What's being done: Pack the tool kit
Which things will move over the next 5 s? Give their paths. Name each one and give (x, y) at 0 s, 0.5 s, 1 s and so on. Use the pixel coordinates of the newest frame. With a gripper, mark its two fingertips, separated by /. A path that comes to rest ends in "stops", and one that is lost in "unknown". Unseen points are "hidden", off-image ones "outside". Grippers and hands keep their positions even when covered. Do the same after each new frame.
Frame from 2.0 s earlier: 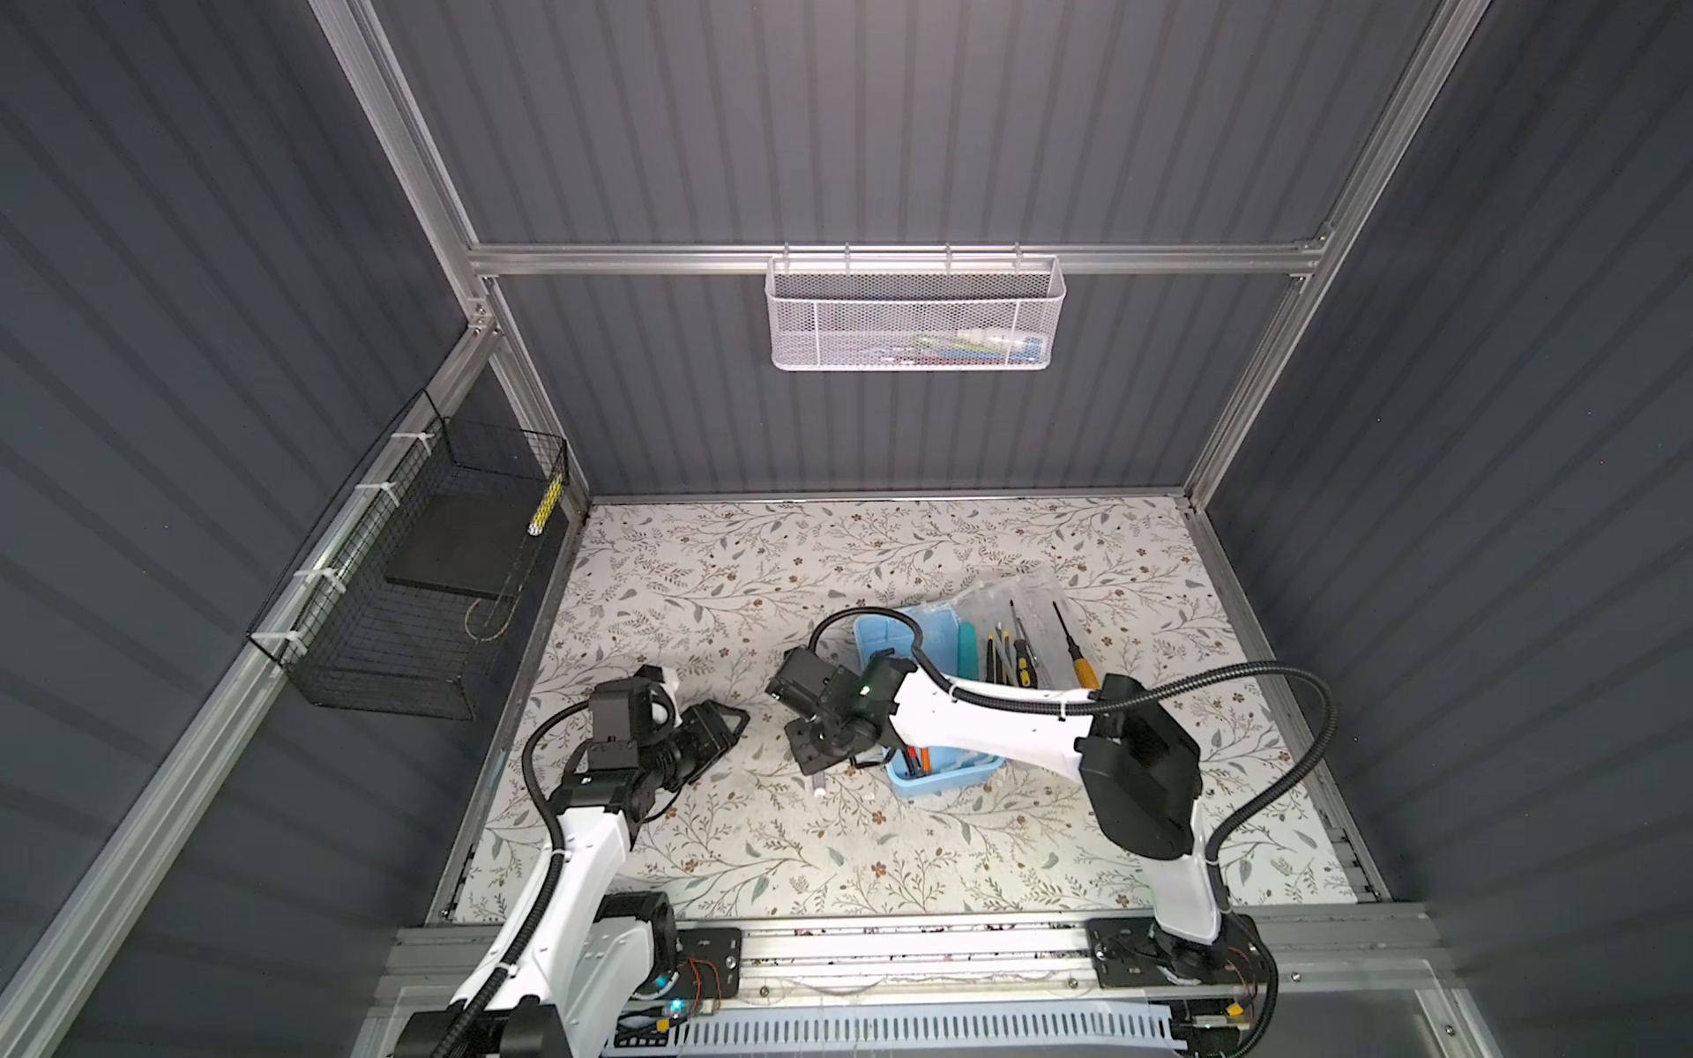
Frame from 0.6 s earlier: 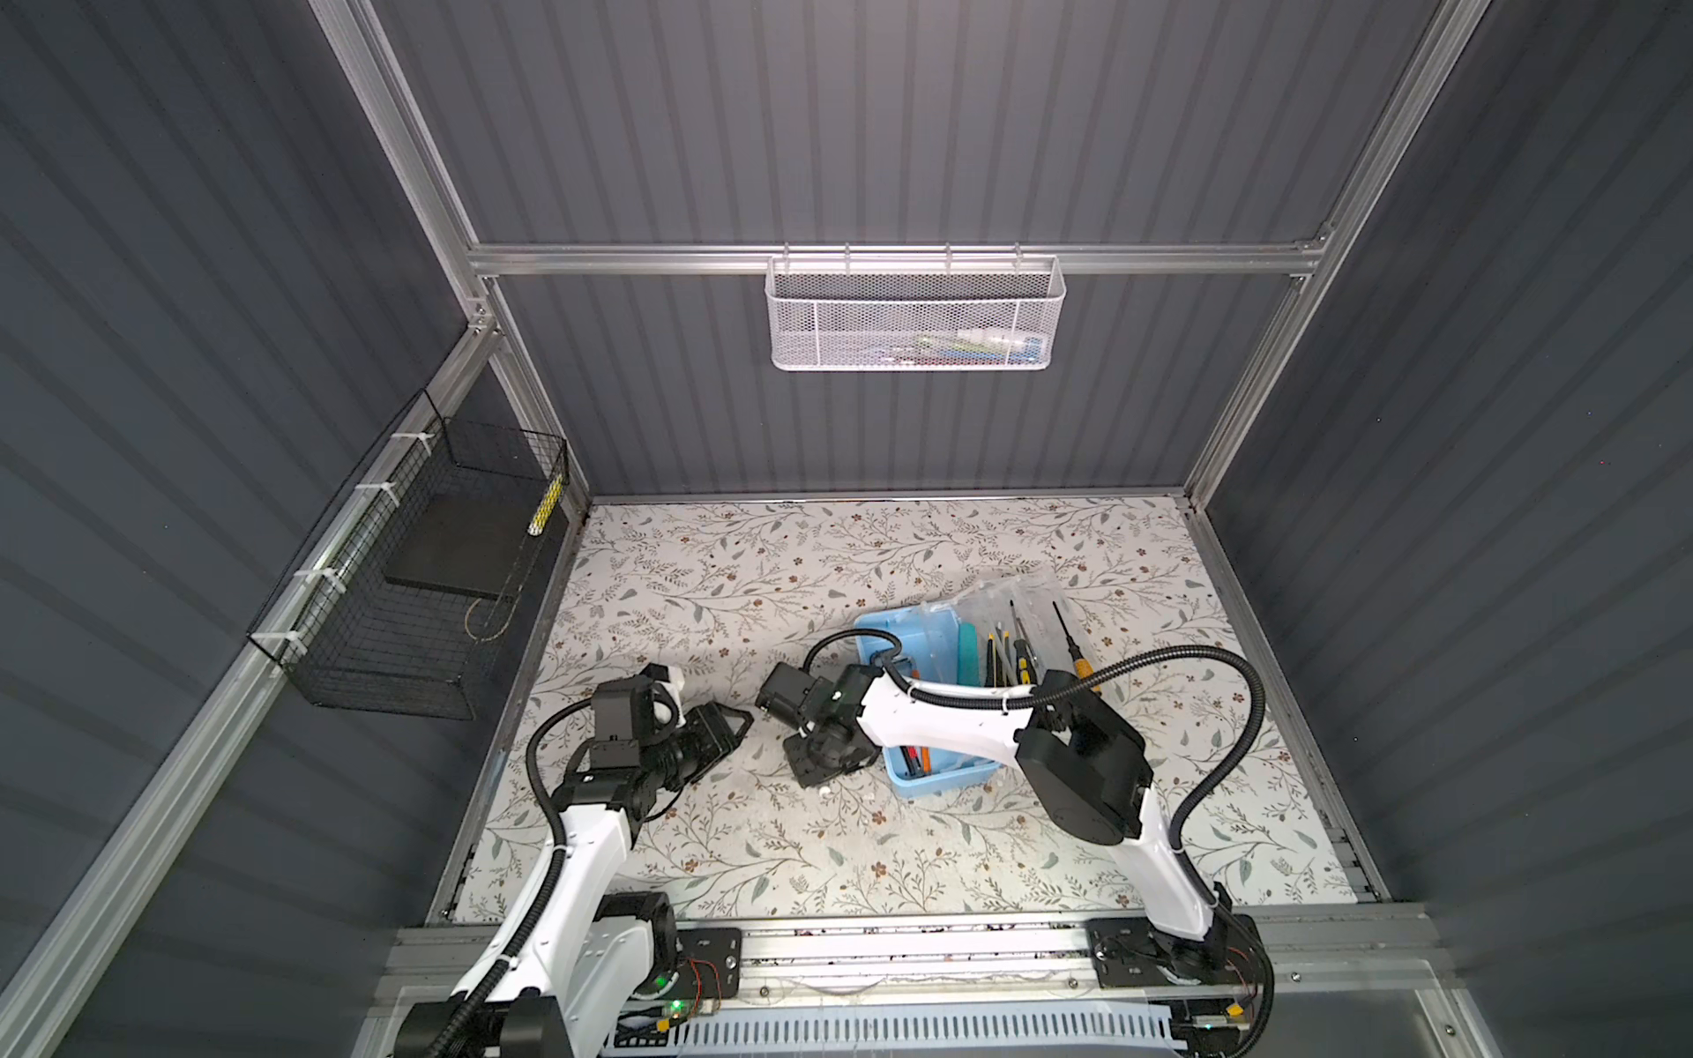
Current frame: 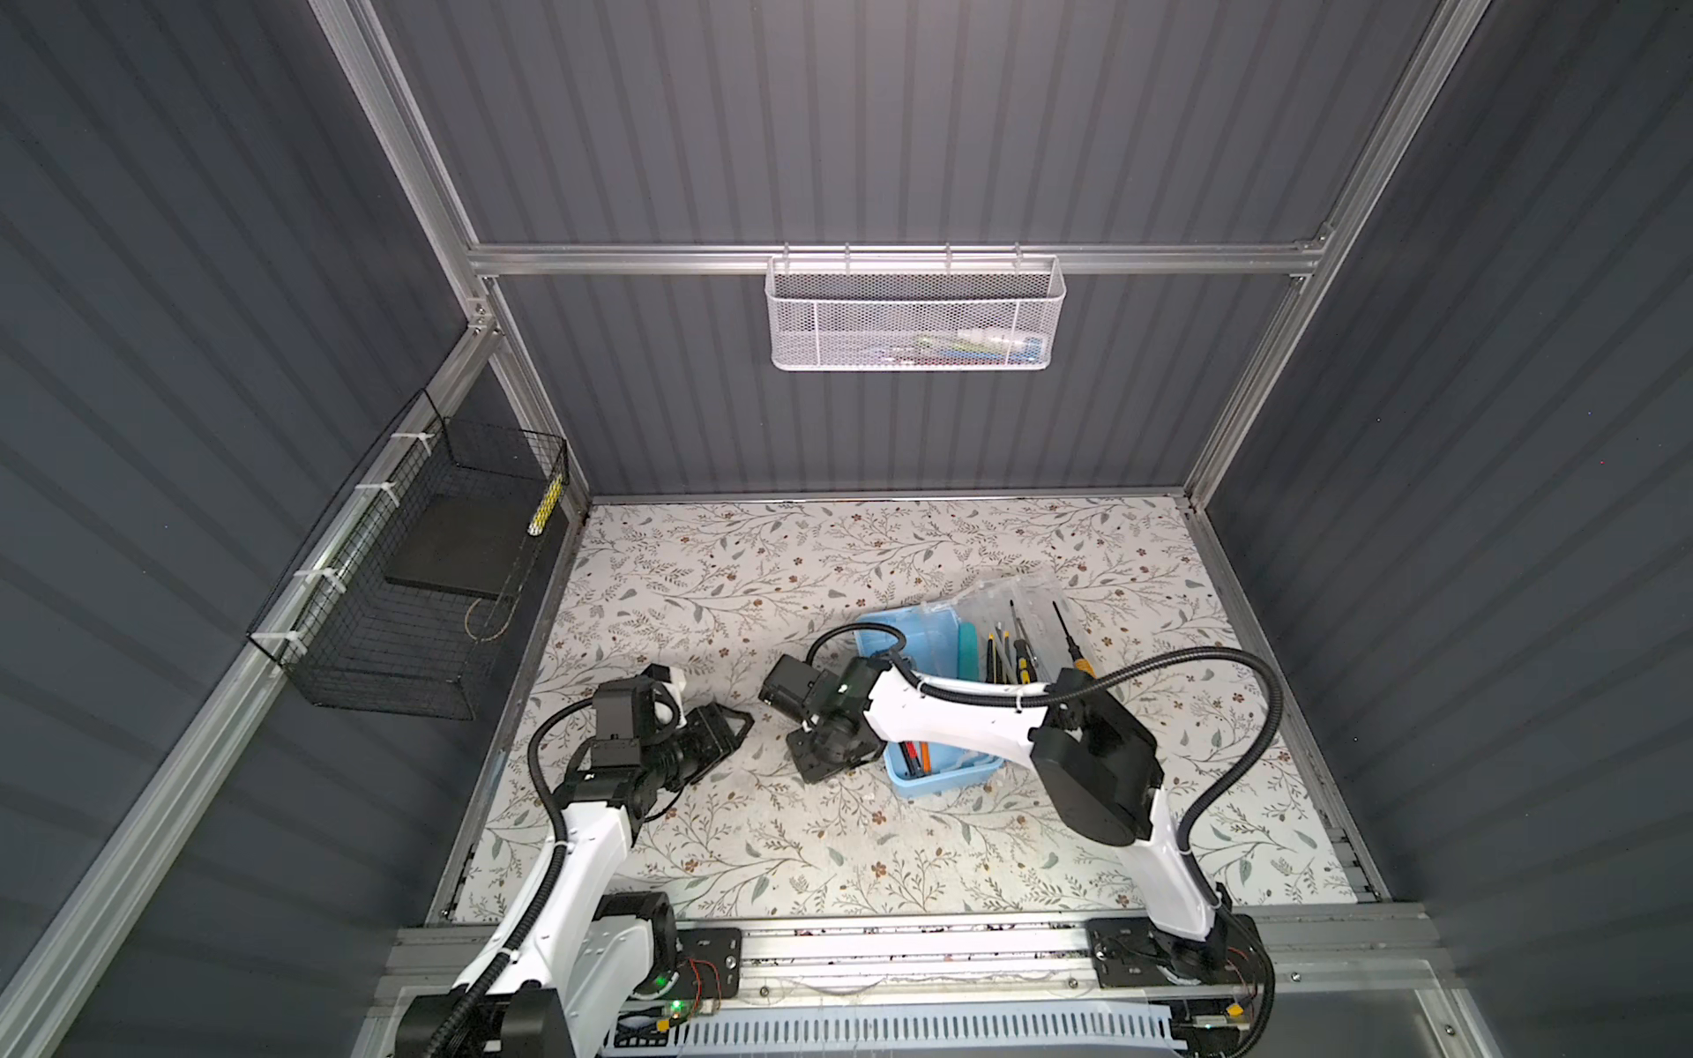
blue toolbox with clear lid: (976, 682) (976, 682) (976, 682) (976, 682) (976, 682) (976, 682) (976, 682) (975, 684) (958, 693) (944, 685) (939, 682)
small clear-handled screwdriver: hidden hidden (1048, 667) hidden hidden (1048, 667) (1048, 667) (1046, 668) (1027, 680) (1008, 667) (1000, 661)
robot's left gripper: (728, 739)/(751, 720) (728, 719)/(753, 701) (759, 696)/(788, 683) (783, 690)/(814, 680) (797, 677)/(828, 668) (816, 672)/(848, 664) (838, 635)/(869, 631) (850, 638)/(862, 637) (840, 631)/(844, 631) (810, 637)/(814, 636) (811, 635)/(816, 634)
robot's right gripper: (811, 758)/(819, 754) (948, 642)/(957, 639) (1059, 654)/(1068, 652) (1064, 659)/(1073, 657) (1056, 656)/(1078, 652) (1077, 652)/(1101, 652) (1101, 691)/(1127, 697) (1096, 701)/(1121, 708) (1117, 701)/(1143, 713) (1071, 737)/(1091, 750) (1055, 725)/(1072, 736)

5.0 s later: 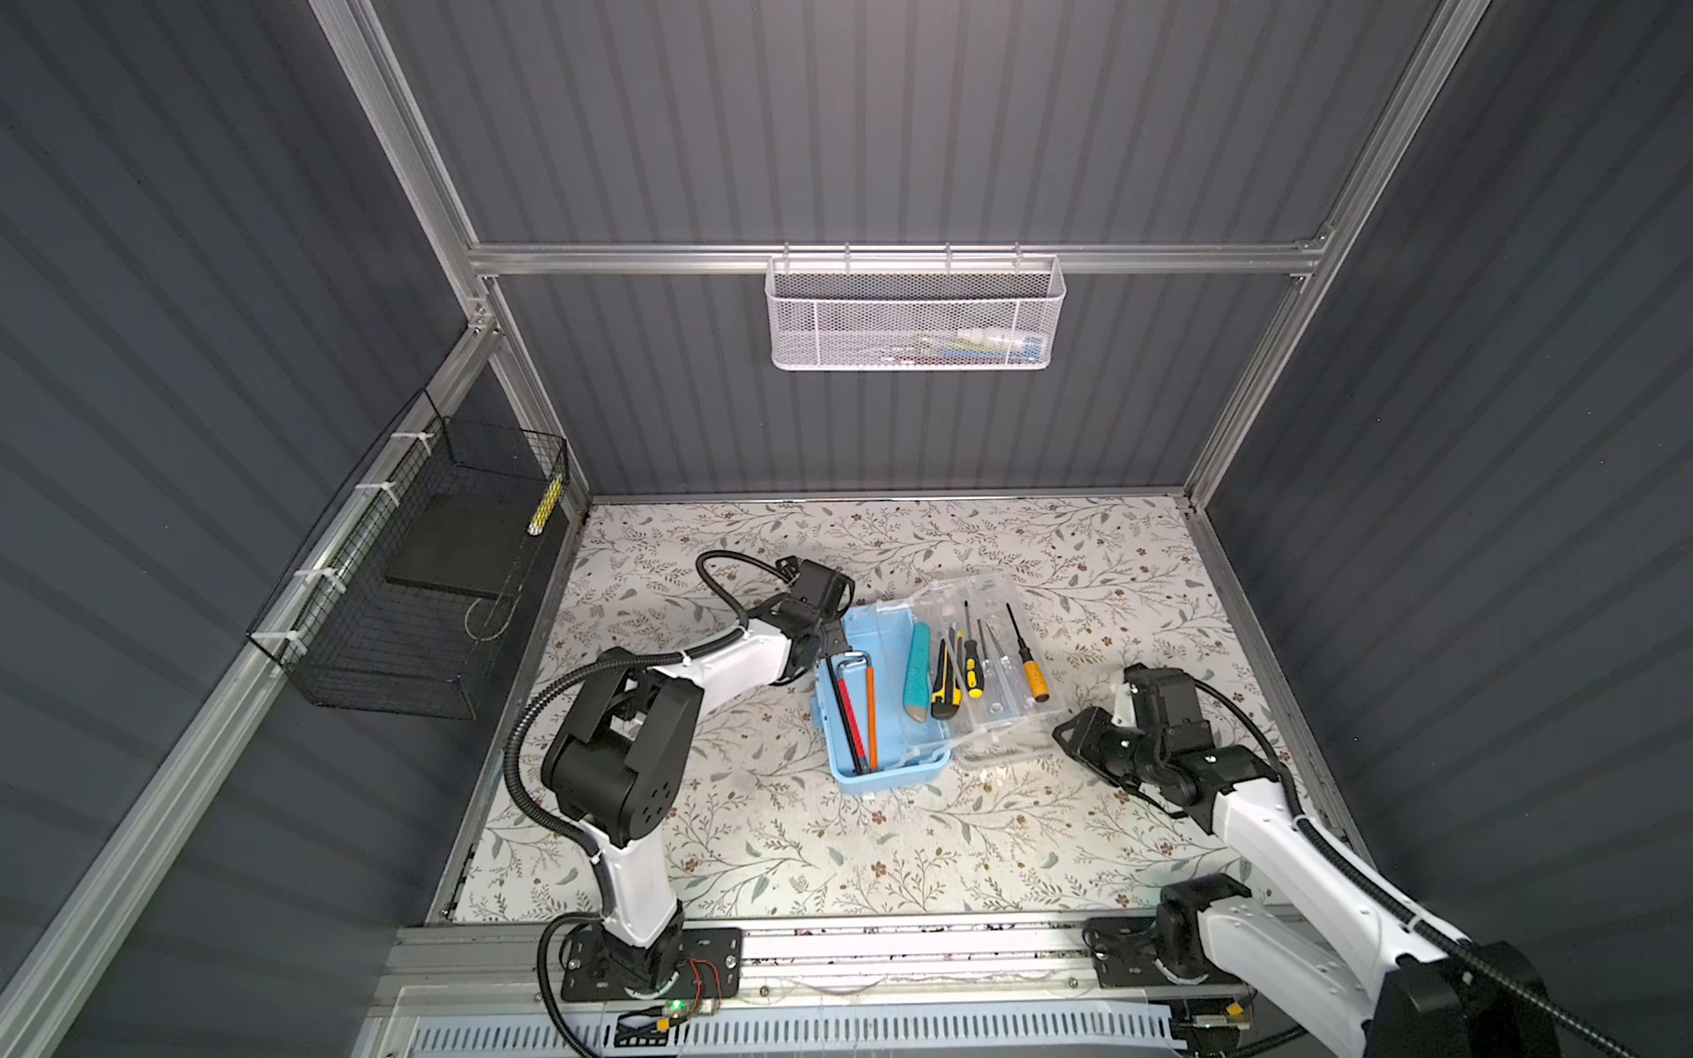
small clear-handled screwdriver: (1000, 661) (997, 656) (996, 659) (965, 660) (928, 651) hidden hidden hidden hidden hidden hidden
robot's left gripper: (811, 635)/(816, 634) (815, 633)/(819, 632) (825, 632)/(830, 631) (831, 632)/(835, 631) (833, 628)/(837, 627) (855, 639)/(859, 638) (850, 641)/(868, 636) (836, 637)/(871, 628) (825, 620)/(874, 609) (789, 640)/(848, 630) (771, 653)/(834, 647)
robot's right gripper: (1056, 725)/(1073, 737) (1051, 720)/(1056, 724) (1061, 721)/(1064, 723) (1050, 691)/(1055, 691) (971, 665)/(976, 665) (888, 695)/(888, 695) (878, 695)/(886, 692) (895, 701)/(903, 699) (902, 697)/(910, 695) (911, 697)/(932, 691) (922, 687)/(969, 672)

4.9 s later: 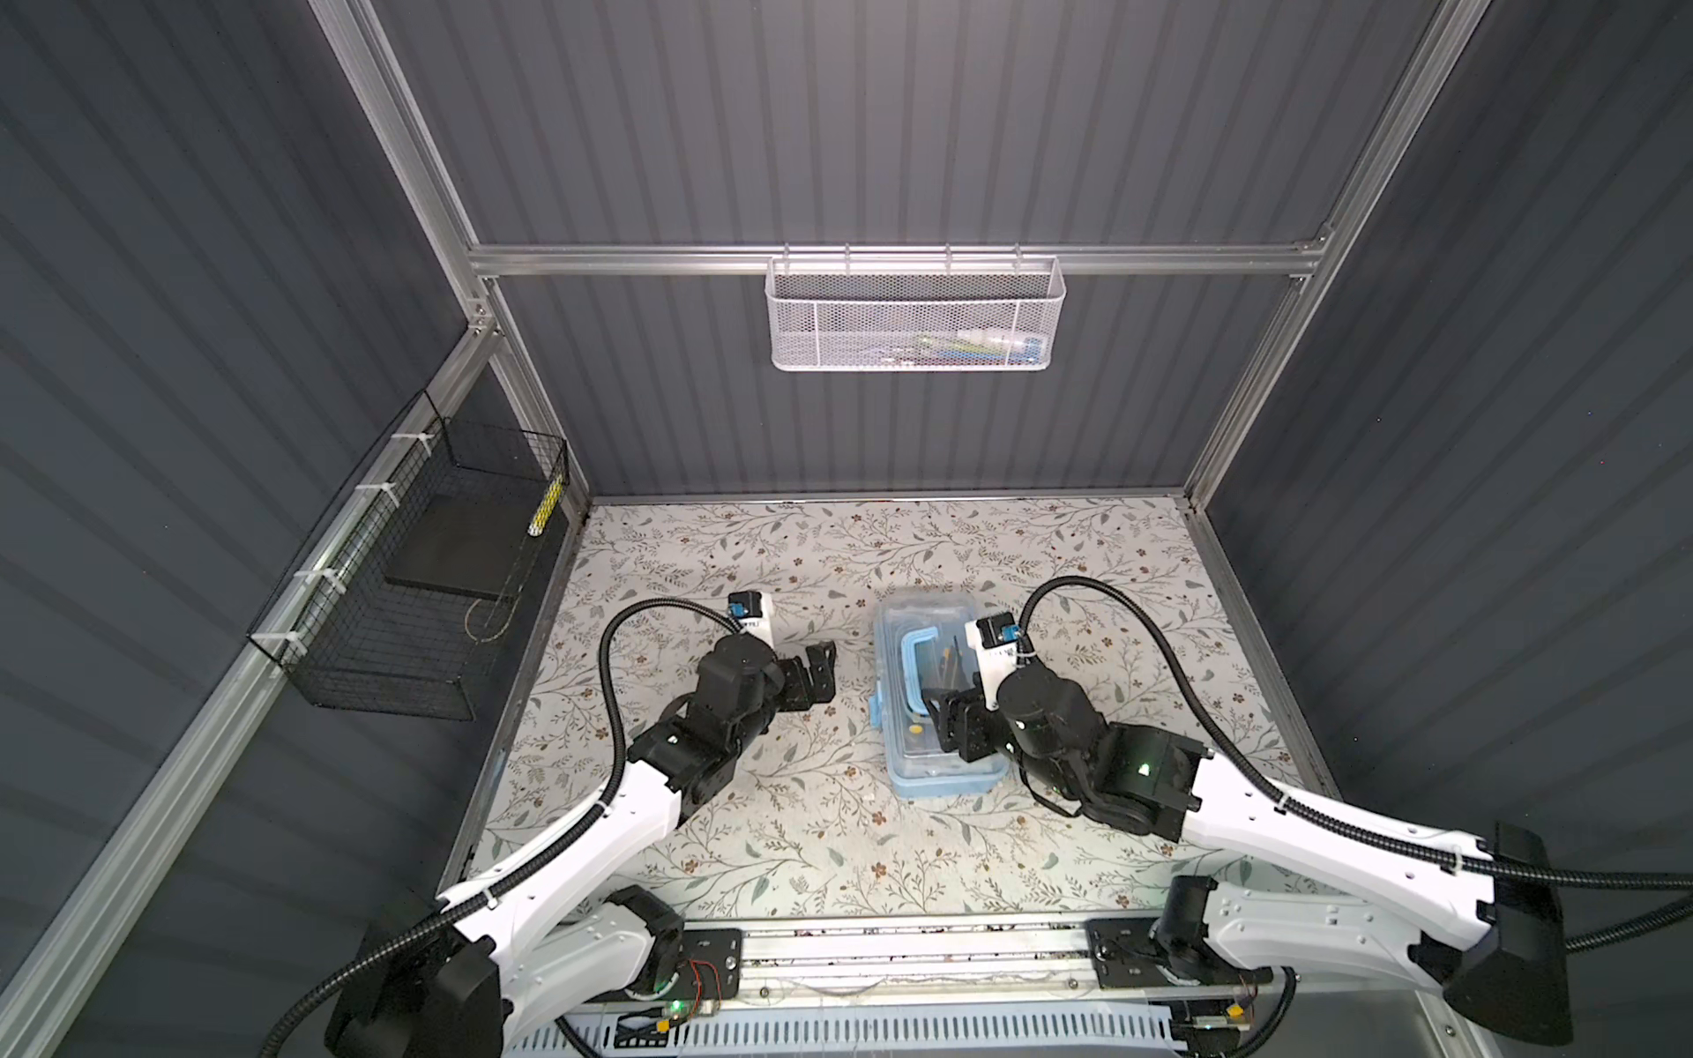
robot's left gripper: (770, 652)/(833, 647) (777, 710)/(840, 712) (800, 733)/(863, 745) (818, 731)/(879, 743) (826, 732)/(885, 745) (829, 717)/(888, 728) (819, 712)/(878, 722) (808, 696)/(868, 703) (808, 689)/(865, 695) (820, 681)/(866, 685) (835, 675)/(878, 678)

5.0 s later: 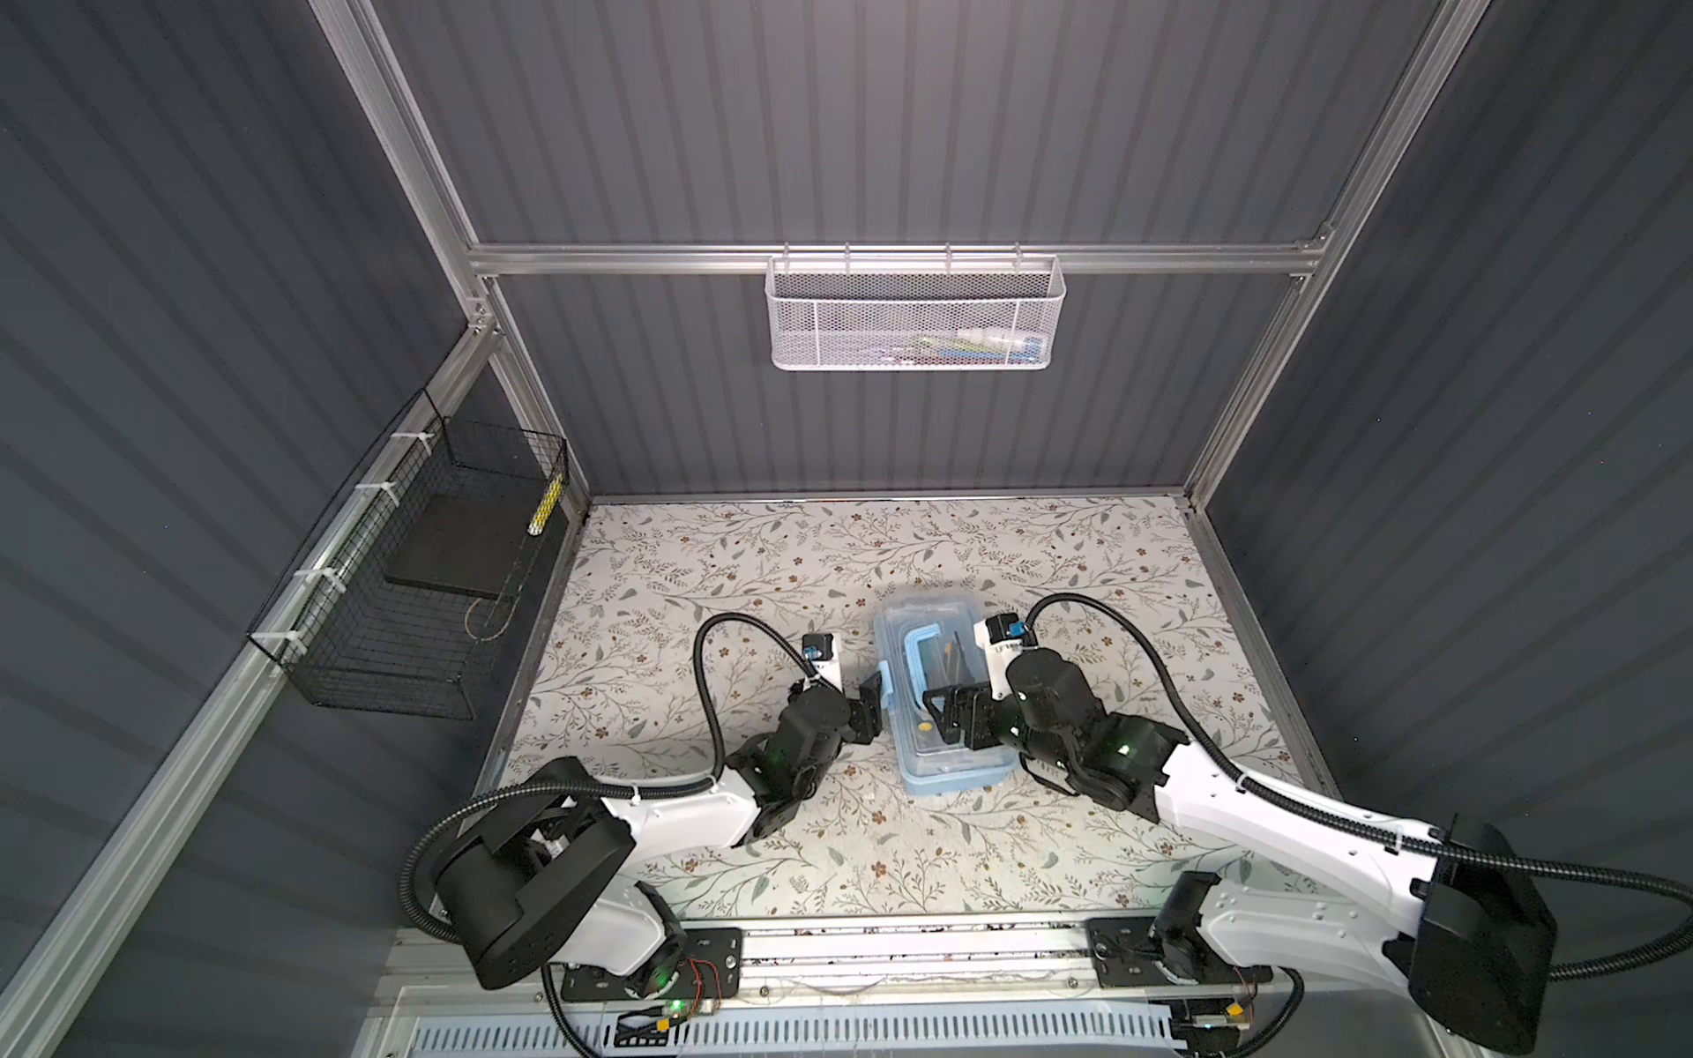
robot's left gripper: (836, 674)/(879, 677) (867, 674)/(886, 676) (828, 708)/(864, 714) (845, 731)/(881, 740) (853, 718)/(890, 726) (841, 704)/(880, 711) (838, 689)/(876, 694) (846, 695)/(880, 697) (847, 691)/(880, 691) (850, 690)/(881, 690) (863, 683)/(893, 682)

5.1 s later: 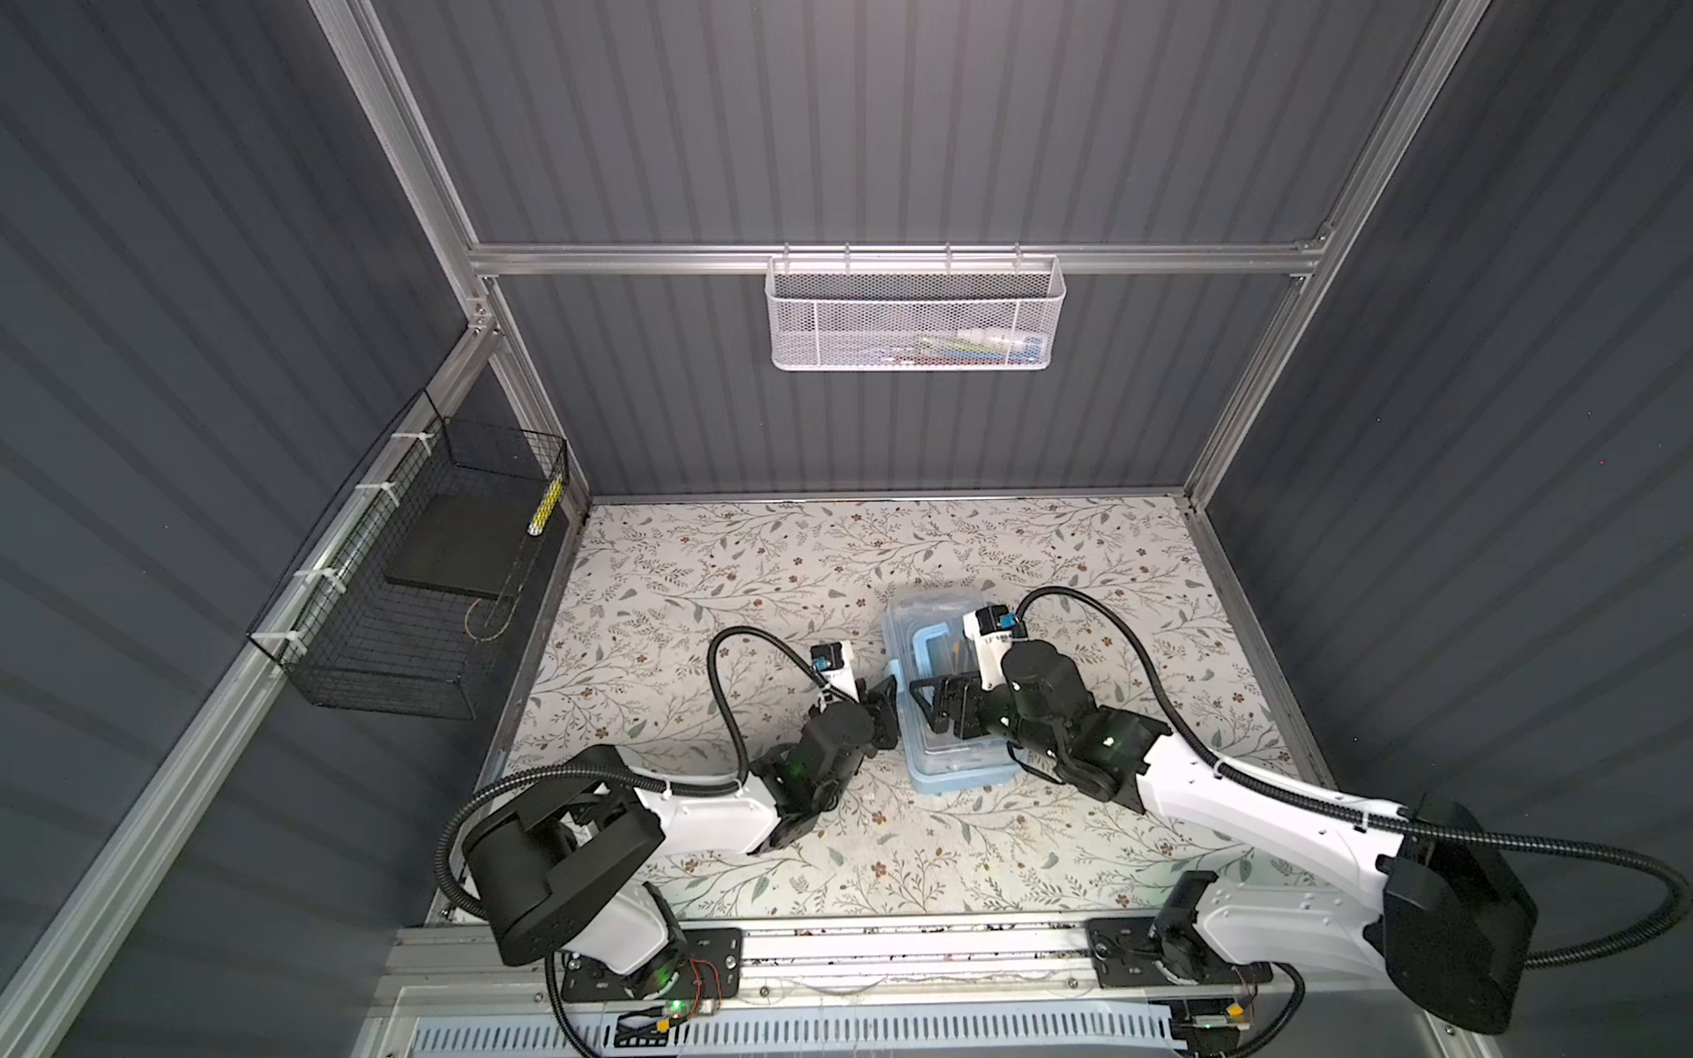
robot's left gripper: (867, 683)/(895, 682) (885, 687)/(901, 687) (890, 692)/(903, 692) (883, 692)/(900, 692) (871, 662)/(887, 658) (861, 642)/(883, 635) (863, 687)/(884, 680) (872, 689)/(893, 682) (873, 691)/(889, 686) stops
robot's right gripper: (910, 684)/(953, 676) (910, 684)/(952, 676) (907, 685)/(948, 677) (924, 696)/(966, 688) (998, 647)/(1047, 652) (1027, 644)/(1078, 655) (1028, 644)/(1077, 657) (1021, 645)/(1070, 658) stops

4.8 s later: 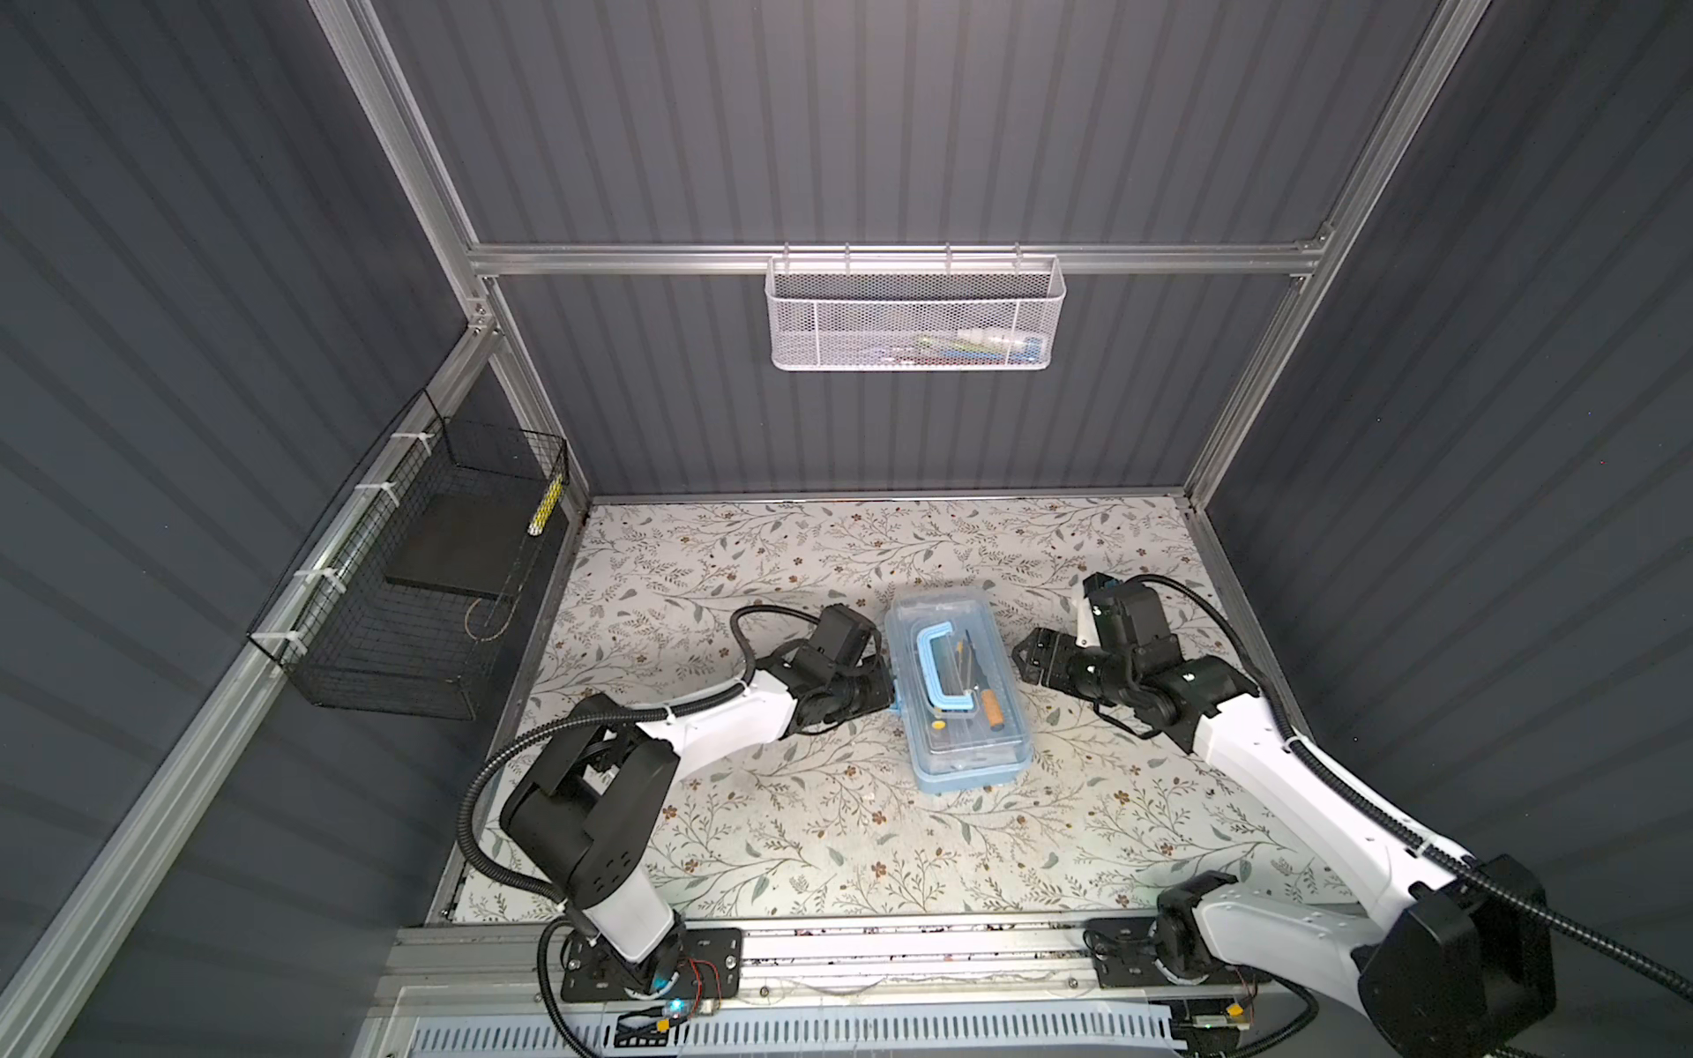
robot's right gripper: (1015, 648)/(1061, 660) (1014, 650)/(1060, 663) (1010, 654)/(1055, 667) (1001, 655)/(1042, 668) (998, 655)/(1038, 667) stops

